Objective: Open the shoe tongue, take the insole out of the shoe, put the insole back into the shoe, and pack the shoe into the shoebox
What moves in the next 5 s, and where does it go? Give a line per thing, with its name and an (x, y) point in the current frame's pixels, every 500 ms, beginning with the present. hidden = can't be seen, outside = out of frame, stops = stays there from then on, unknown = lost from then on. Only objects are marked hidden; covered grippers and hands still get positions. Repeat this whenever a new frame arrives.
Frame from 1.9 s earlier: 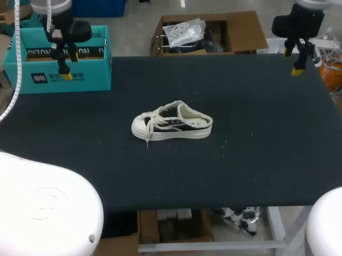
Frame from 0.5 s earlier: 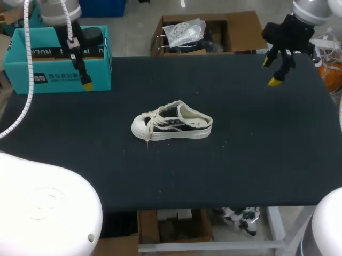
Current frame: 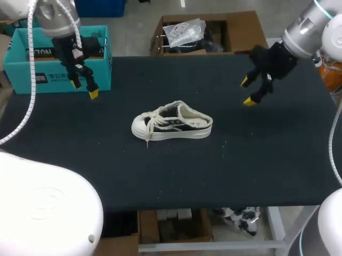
robot's left gripper: (85, 88) (94, 85) (117, 91) (131, 97) (138, 101) (143, 102) (156, 103) (172, 103) (172, 107) (159, 102) (140, 110)
robot's right gripper: (247, 92) (246, 92) (225, 111) (213, 123) (206, 126) (201, 127) (200, 127) stops

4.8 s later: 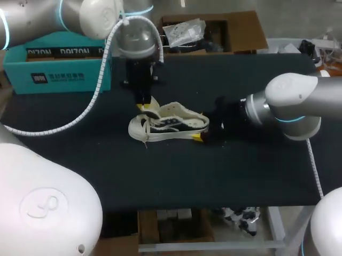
robot's left gripper: (144, 105) (139, 111) (146, 91) (158, 89) (168, 101) (172, 117) (172, 125) (172, 129) (176, 130) (176, 128) (176, 126)

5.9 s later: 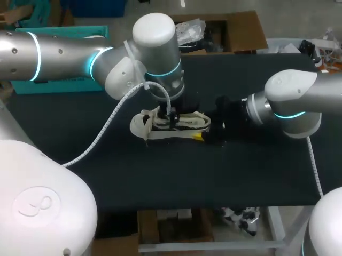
blue and white insole: (172, 124) (173, 123) (174, 122) (175, 122) (176, 123) (177, 123) (178, 121) (179, 118) (181, 114) (192, 103) (200, 93)
robot's left gripper: (178, 121) (175, 115) (176, 115) (188, 118) (195, 123) (200, 118) (199, 114) (199, 112) (196, 105) (199, 92) (206, 75)
robot's right gripper: (199, 127) (199, 127) (199, 127) (199, 127) (199, 127) (199, 127) (199, 127) (199, 127) (199, 127) (203, 125) (216, 125)

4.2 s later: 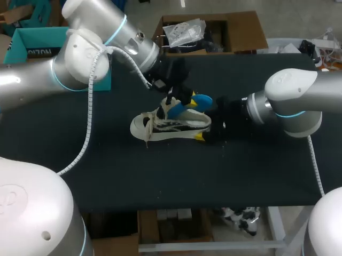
blue and white insole: (182, 110) (199, 99) (200, 89) (192, 76) (163, 67) (123, 83) (109, 93) (101, 99) (93, 106) (114, 85) (126, 71)
robot's left gripper: (194, 101) (207, 87) (203, 74) (192, 59) (156, 47) (111, 63) (84, 80) (74, 89) (78, 88) (100, 69) (116, 49)
robot's right gripper: (200, 126) (208, 126) (220, 120) (227, 101) (215, 87) (195, 90) (186, 98) (181, 103) (179, 108) (180, 107) (183, 114)

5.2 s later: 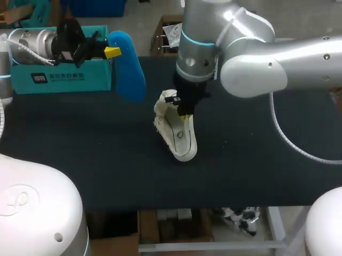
blue and white insole: (128, 67) (128, 68) (132, 73) (141, 83) (153, 96) (161, 103) (169, 110) (172, 110) stops
robot's left gripper: (116, 48) (115, 47) (120, 53) (127, 57) (144, 78) (152, 84) (159, 85) (163, 86) stops
robot's right gripper: (186, 116) (193, 116) (200, 113) (204, 113) (216, 116) (219, 120) (216, 126) (217, 126) (220, 129) (216, 127) (206, 127)

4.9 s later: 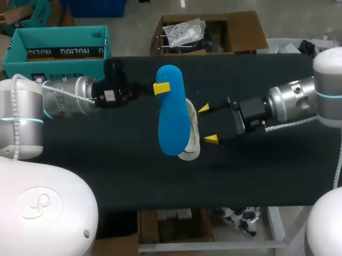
blue and white insole: (174, 111) (174, 111) (178, 107) (186, 108) (189, 111) (190, 112) (195, 116) (194, 120) (194, 130) (201, 140) (200, 142)
robot's left gripper: (164, 85) (164, 85) (168, 86) (175, 93) (179, 98) (175, 99) (155, 92) (159, 84) (158, 88) (154, 91) (153, 92)
robot's right gripper: (207, 127) (209, 130) (207, 130) (203, 128) (201, 127) (201, 127) (205, 132) (204, 134) (200, 145) (208, 150) (208, 153)

